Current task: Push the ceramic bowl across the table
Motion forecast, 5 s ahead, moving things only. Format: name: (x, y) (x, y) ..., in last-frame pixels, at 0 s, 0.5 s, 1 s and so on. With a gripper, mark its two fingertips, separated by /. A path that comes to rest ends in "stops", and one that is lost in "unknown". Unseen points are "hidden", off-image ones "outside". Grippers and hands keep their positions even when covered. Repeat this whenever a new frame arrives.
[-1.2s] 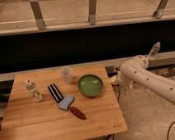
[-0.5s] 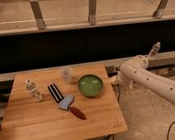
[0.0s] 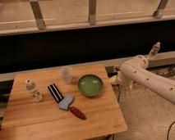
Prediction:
robot's right gripper: (109, 83)/(127, 88) (109, 83)/(127, 88) (109, 83)/(127, 88) (109, 83)/(127, 88) (109, 83)/(127, 88) (109, 82)/(127, 87) (109, 82)/(127, 87) (109, 83)/(128, 87) (109, 83)/(128, 87) (107, 84)/(126, 87) (105, 87)/(123, 89)

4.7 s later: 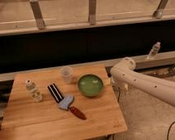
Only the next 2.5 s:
green ceramic bowl: (91, 86) (91, 86) (91, 86) (88, 84) (83, 82) (79, 80)
clear plastic cup: (66, 75) (66, 75) (66, 75) (65, 74) (63, 73) (61, 71)
robot's right gripper: (105, 85)/(123, 88) (106, 88)/(124, 90) (107, 91)/(124, 93) (100, 91)/(117, 92) (90, 89)/(107, 88) (80, 88)/(96, 86)

